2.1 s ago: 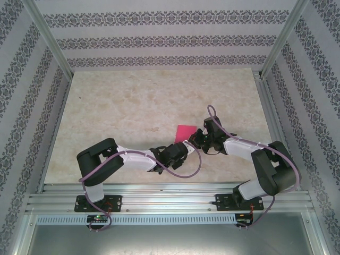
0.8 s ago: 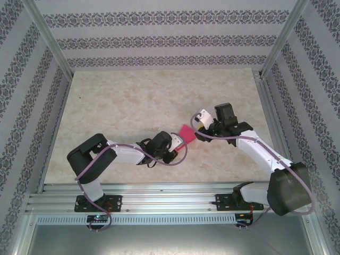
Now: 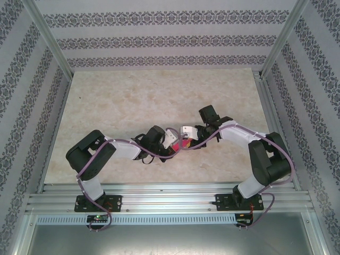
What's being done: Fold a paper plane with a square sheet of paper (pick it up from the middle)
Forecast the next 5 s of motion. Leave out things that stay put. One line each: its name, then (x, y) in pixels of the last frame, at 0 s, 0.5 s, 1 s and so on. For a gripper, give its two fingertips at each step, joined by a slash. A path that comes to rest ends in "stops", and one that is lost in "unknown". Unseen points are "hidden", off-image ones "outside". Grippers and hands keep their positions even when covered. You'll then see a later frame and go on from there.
red paper sheet: (183, 138) (183, 138) (183, 138) (182, 138) (179, 135) (178, 134) (178, 133) (177, 132) (175, 130) (171, 127) (170, 125)
robot's left gripper: (175, 153)/(175, 154) (175, 153)/(175, 153) (174, 153)/(175, 153) (174, 152)/(174, 153) (168, 147)/(170, 149) (164, 143)/(167, 145) (162, 139)/(163, 140) (165, 141)/(166, 141) (163, 139)/(163, 139) stops
robot's right gripper: (187, 146)/(187, 140) (185, 147)/(184, 140) (187, 146)/(186, 141) (185, 142)/(185, 141) (181, 138)/(181, 137) (178, 135)/(178, 134) (178, 134)/(178, 133) (178, 133)/(178, 133) (178, 131)/(178, 131) (177, 127)/(177, 127) (173, 124)/(174, 121)

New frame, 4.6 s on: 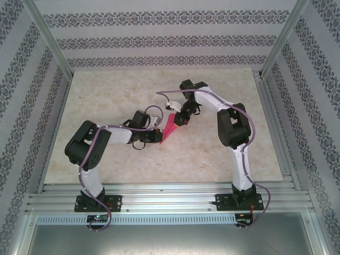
red paper sheet: (171, 126) (170, 125) (170, 125) (169, 124) (169, 124) (169, 124) (170, 123) (171, 122) (172, 121) (175, 125) (178, 127)
robot's left gripper: (163, 139)/(163, 139) (163, 139)/(163, 139) (163, 139)/(163, 139) (163, 139)/(163, 139) (163, 139)/(164, 139) (164, 139)/(165, 139) (165, 139)/(165, 139) (165, 139)/(165, 139) (165, 134)/(167, 134) (170, 127)/(172, 127) (174, 128)/(175, 128)
robot's right gripper: (176, 125)/(176, 125) (172, 123)/(174, 120) (183, 112)/(188, 113) (170, 125)/(175, 127) (170, 121)/(172, 121) (170, 123)/(174, 124) (169, 125)/(174, 127) (173, 127)/(174, 128) (176, 124)/(176, 124) (181, 128)/(181, 128) (180, 128)/(181, 128)

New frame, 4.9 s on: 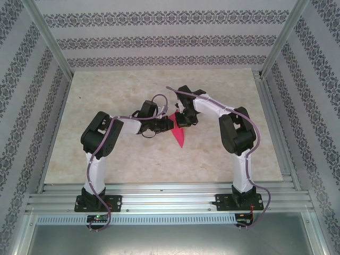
robot's left gripper: (174, 128)/(175, 127) (174, 129)/(174, 129) (174, 129)/(174, 129) (173, 127)/(174, 126) (173, 128)/(173, 128) (173, 134)/(173, 134) stops
robot's right gripper: (180, 128)/(181, 128) (178, 131)/(184, 131) (178, 130)/(178, 130) (180, 132)/(180, 132) (180, 131)/(181, 131) (180, 131)/(181, 131) (173, 131)/(178, 132) (177, 135)/(180, 136) (175, 134)/(176, 134) (177, 134)/(177, 134) (178, 134)/(178, 134)

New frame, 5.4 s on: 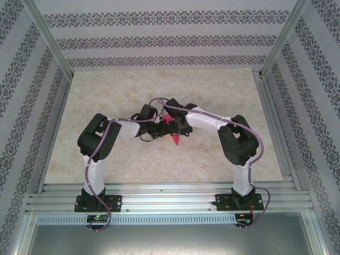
robot's left gripper: (171, 133)/(171, 132) (167, 125)/(168, 124) (164, 120)/(165, 118) (155, 115)/(158, 112) (159, 117)/(163, 113) (161, 114)/(166, 108) (158, 123)/(165, 116) (164, 124)/(169, 118) (168, 118)/(170, 115) (168, 119)/(169, 119) (167, 124)/(167, 124)
robot's right gripper: (178, 133)/(178, 133) (181, 131)/(181, 131) (179, 131)/(179, 131) (183, 130)/(183, 130) (180, 132)/(180, 132) (175, 132)/(175, 132) (174, 133)/(174, 133) (174, 133)/(174, 133) (175, 133)/(175, 133) (175, 133)/(175, 133) (174, 127)/(174, 127)

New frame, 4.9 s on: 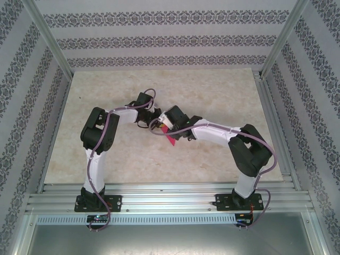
robot's left gripper: (167, 124)/(167, 123) (166, 120)/(168, 118) (167, 119)/(169, 117) (168, 129)/(170, 128) (166, 134)/(167, 133) stops
robot's right gripper: (172, 130)/(174, 129) (175, 126)/(179, 126) (173, 134)/(177, 135) (175, 134)/(180, 136) (173, 133)/(177, 135) (172, 135)/(174, 135) (169, 134)/(169, 134) (171, 138)/(174, 138) (173, 141)/(175, 141) stops

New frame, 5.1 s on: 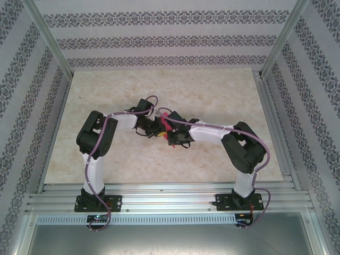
red paper sheet: (168, 128) (167, 128) (167, 127) (167, 128) (165, 128) (162, 128) stops
robot's left gripper: (165, 134)/(166, 133) (165, 134)/(166, 133) (165, 133)/(165, 132) (164, 133)/(165, 132) (163, 132)/(165, 131) (157, 128)/(165, 119) (158, 131)/(167, 122) (159, 130)/(163, 127) (159, 133)/(159, 132) (158, 135)/(158, 135) (158, 135)/(158, 135)
robot's right gripper: (172, 141)/(174, 141) (174, 143)/(174, 143) (171, 143)/(173, 142) (170, 141)/(172, 141) (170, 141)/(170, 141) (170, 142)/(170, 142) (169, 141)/(169, 141) (169, 141)/(169, 141) (169, 141)/(169, 141) (170, 143)/(173, 141) (166, 141)/(166, 141)

